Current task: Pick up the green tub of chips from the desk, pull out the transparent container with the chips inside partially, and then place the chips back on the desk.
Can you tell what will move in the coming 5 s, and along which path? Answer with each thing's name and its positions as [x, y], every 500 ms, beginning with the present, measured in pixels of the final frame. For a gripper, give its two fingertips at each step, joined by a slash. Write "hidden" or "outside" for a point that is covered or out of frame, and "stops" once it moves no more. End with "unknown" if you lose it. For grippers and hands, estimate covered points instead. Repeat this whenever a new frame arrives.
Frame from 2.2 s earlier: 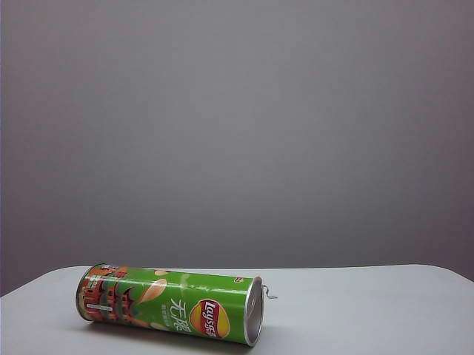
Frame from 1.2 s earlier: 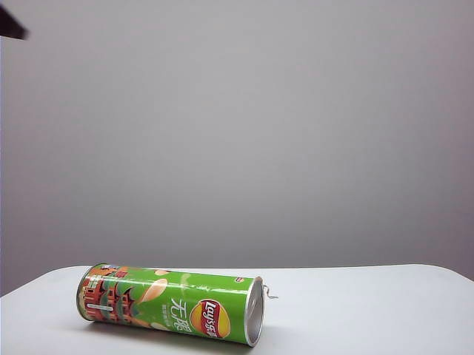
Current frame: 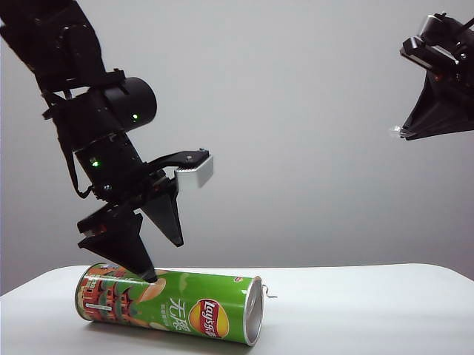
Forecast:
green Lay's chip tub: [170, 304] [171, 304] [176, 299] [192, 251] [209, 196] [219, 168] [229, 160] [239, 158] [246, 160] [245, 160] [239, 167]
transparent tray of chips: [179, 305] [179, 304] [184, 299] [199, 251] [214, 195] [223, 166] [233, 159] [244, 156] [250, 158] [249, 158] [243, 165]
robot's left gripper: [182, 247]/[156, 282] [177, 272]/[146, 308] [177, 290]/[156, 322] [186, 267]/[168, 297] [207, 190]/[198, 214] [214, 180]/[208, 199] [223, 177]/[218, 195] [230, 180]/[227, 197] [238, 181]/[235, 199] [238, 181]/[235, 199] [233, 186]/[231, 204]
robot's right gripper: [401, 134]/[406, 137] [400, 133]/[405, 136] [398, 139]/[404, 141] [396, 149]/[401, 152] [363, 153]/[371, 162] [342, 114]/[347, 128] [332, 99]/[336, 113] [316, 106]/[320, 120] [317, 108]/[320, 117] [314, 110]/[315, 114] [319, 113]/[320, 117]

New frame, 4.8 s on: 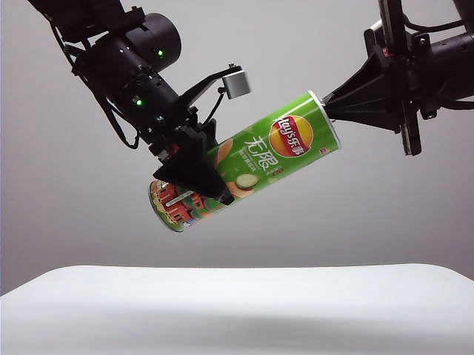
green Lay's chip tub: [244, 160] [229, 178] [225, 183] [229, 182] [233, 179] [233, 178] [235, 179] [240, 178] [223, 186] [213, 192] [203, 201]
transparent tray of chips: [248, 158] [233, 176] [229, 182] [233, 180] [237, 177] [237, 177] [240, 178] [260, 172] [264, 178] [267, 182] [259, 193]
robot's left gripper: [237, 183]/[234, 200] [230, 188]/[228, 206] [220, 200]/[217, 217] [221, 198]/[218, 215] [225, 197]/[221, 214] [225, 198]/[222, 214] [222, 199]/[218, 216] [223, 196]/[221, 212] [203, 206]/[200, 222] [202, 208]/[198, 224] [195, 215]/[189, 231]
robot's right gripper: [314, 110]/[315, 114] [334, 117]/[335, 120] [342, 118]/[343, 121] [326, 127]/[332, 142] [316, 136]/[322, 147] [317, 137]/[319, 141] [324, 143]/[326, 146] [351, 142]/[352, 145] [358, 146]/[360, 149] [358, 147]/[360, 150] [342, 110]/[369, 154]

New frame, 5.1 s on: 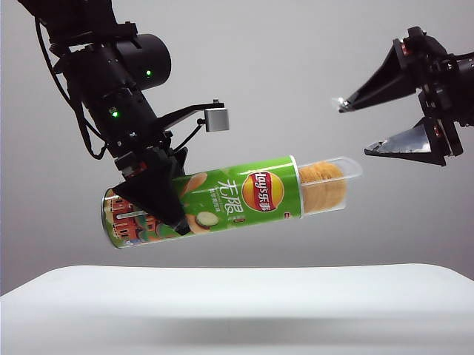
green Lay's chip tub: [202, 202] [183, 249] [180, 286] [176, 306] [169, 310] [169, 314] stops
transparent tray of chips: [258, 195] [238, 245] [236, 283] [231, 303] [224, 305] [229, 308] stops
robot's left gripper: [195, 216]/[189, 232] [176, 259]/[170, 275] [163, 315]/[156, 335] [163, 316]/[157, 342] [160, 311]/[156, 340] [152, 297]/[154, 320] [126, 147]/[142, 160] [26, 136]/[38, 147] outside/[7, 122] [4, 71]/[37, 66] outside
robot's right gripper: [342, 110]/[368, 152] [342, 111]/[369, 154] [342, 113]/[370, 156] [343, 114]/[371, 157] [343, 114]/[371, 157] [343, 114]/[371, 157] [367, 126]/[368, 127] [463, 131]/[466, 133] outside outside outside

